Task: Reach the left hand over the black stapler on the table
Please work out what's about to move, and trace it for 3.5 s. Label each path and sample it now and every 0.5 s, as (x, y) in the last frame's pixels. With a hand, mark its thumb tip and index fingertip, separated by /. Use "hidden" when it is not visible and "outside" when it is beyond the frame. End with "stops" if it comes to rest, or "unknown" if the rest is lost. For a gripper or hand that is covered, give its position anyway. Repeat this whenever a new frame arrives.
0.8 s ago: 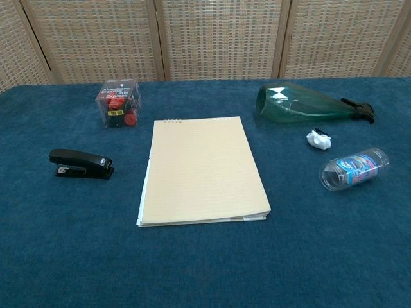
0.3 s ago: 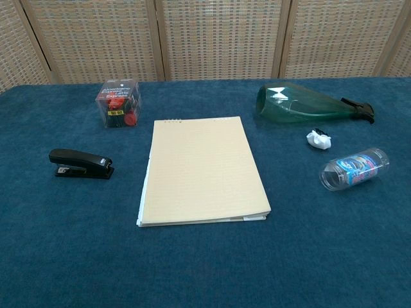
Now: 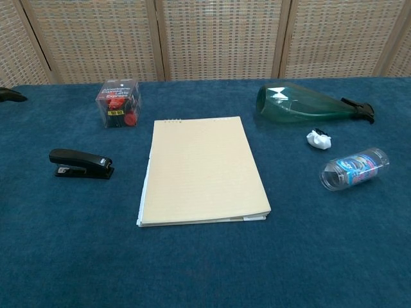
black stapler: (82, 164) (82, 164) (82, 164) (82, 164) (82, 146) (137, 143) (181, 146) (184, 167)
left robot hand: (0, 142)/(27, 99) (75, 175)/(101, 135) (91, 179)/(104, 157) (92, 180)/(102, 158) (94, 162)/(101, 139) (146, 160)/(156, 137) (188, 163)/(203, 138) (187, 183)/(215, 146)

